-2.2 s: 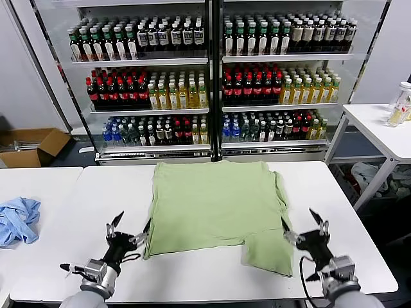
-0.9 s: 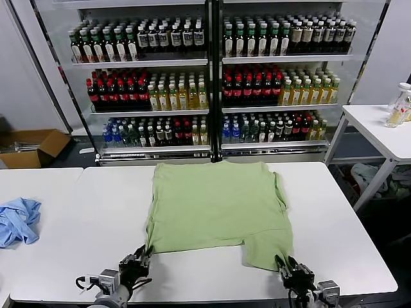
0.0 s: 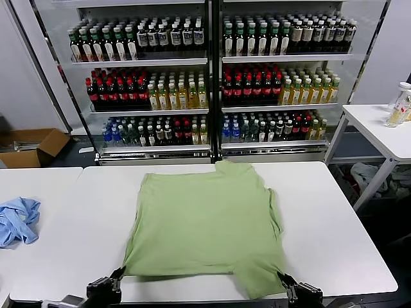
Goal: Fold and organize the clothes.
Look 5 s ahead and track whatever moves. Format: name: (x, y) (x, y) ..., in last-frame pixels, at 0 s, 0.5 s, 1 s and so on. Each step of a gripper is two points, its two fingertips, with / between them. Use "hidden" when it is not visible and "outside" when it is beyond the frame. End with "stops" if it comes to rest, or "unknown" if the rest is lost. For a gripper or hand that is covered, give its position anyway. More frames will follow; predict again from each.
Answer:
light green shirt: (208, 226) (206, 218) (207, 209) (207, 207) (207, 207) (207, 207) (206, 211) (203, 223) (201, 237) stops
robot's left gripper: (121, 265)/(122, 265) (125, 236)/(127, 236) (138, 215)/(139, 215) (130, 211)/(139, 212) (122, 222)/(145, 224) (128, 230)/(140, 231) (135, 233)/(137, 233) (119, 254)/(121, 254) (110, 251)/(125, 253) (116, 215)/(140, 219) (117, 198)/(138, 200)
robot's right gripper: (279, 270)/(277, 270) (274, 230)/(272, 231) (270, 215)/(268, 216) (275, 217)/(264, 219) (286, 231)/(263, 235) (274, 240)/(263, 242) (271, 242)/(270, 242) (276, 259)/(274, 259) (287, 242)/(272, 245) (276, 194)/(253, 197) (255, 176)/(235, 177)

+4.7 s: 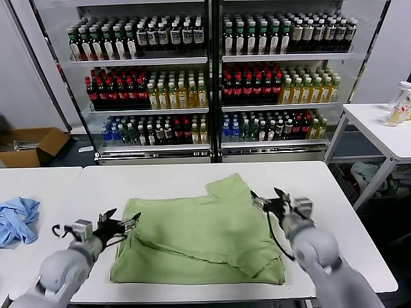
light green shirt: (200, 237) (200, 237) (200, 237) (200, 238) (200, 242) (200, 246) (198, 251) (197, 252) (193, 252) (188, 252) (174, 250)
robot's left gripper: (119, 205)/(142, 209) (117, 195)/(138, 198) (122, 196)/(137, 197) (131, 199)/(134, 200) (127, 196)/(128, 196) (124, 217)/(125, 217) (126, 228)/(127, 228) (117, 229)/(127, 231) (115, 236)/(139, 234) (127, 242)/(138, 240) (98, 236)/(100, 236)
robot's right gripper: (268, 182)/(246, 184) (249, 176)/(230, 177) (239, 176)/(225, 177) (234, 177)/(232, 177) (245, 175)/(243, 175) (260, 198)/(258, 198) (269, 225)/(267, 225) (280, 230)/(267, 232) (289, 235)/(261, 239) (288, 239)/(259, 243) (292, 236)/(263, 240)

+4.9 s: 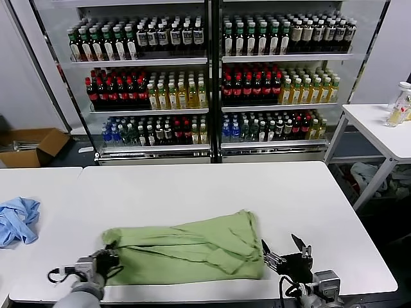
light green shirt: (184, 252) (133, 244) (165, 244) (167, 246) (167, 246) (167, 246) (164, 246) (101, 239) (80, 232) (159, 232) (171, 239)
robot's left gripper: (112, 240)/(114, 240) (71, 215)/(72, 215) (165, 225)/(166, 225) (194, 213)/(203, 212) (132, 225)/(157, 225) (124, 240)/(142, 238) (137, 240)/(141, 239) (70, 218)/(71, 217) (87, 204)/(88, 203) (186, 211)/(190, 210) (144, 199)/(164, 199)
robot's right gripper: (291, 237)/(262, 242) (296, 235)/(266, 239) (300, 235)/(270, 240) (299, 234)/(269, 239) (297, 234)/(268, 238) (298, 233)/(269, 237) (299, 232)/(269, 237) (298, 225)/(269, 230) (300, 225)/(271, 230) (295, 222)/(266, 228) (241, 223)/(216, 227)

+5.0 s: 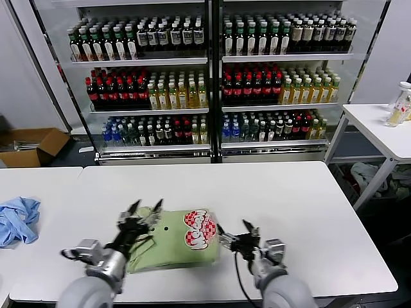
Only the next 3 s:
light green shirt: (171, 239) (171, 239) (176, 238) (199, 235) (217, 233) stops
robot's left gripper: (144, 199)/(164, 199) (91, 197)/(120, 197) (84, 194)/(114, 195) (96, 190)/(125, 193) (105, 188)/(134, 192) (117, 181)/(147, 188) (121, 167)/(150, 177)
robot's right gripper: (241, 223)/(216, 227) (214, 233)/(198, 235) (213, 228)/(211, 228) (254, 211)/(249, 211) (276, 203)/(255, 207) (314, 182)/(286, 188) (325, 170)/(296, 176)

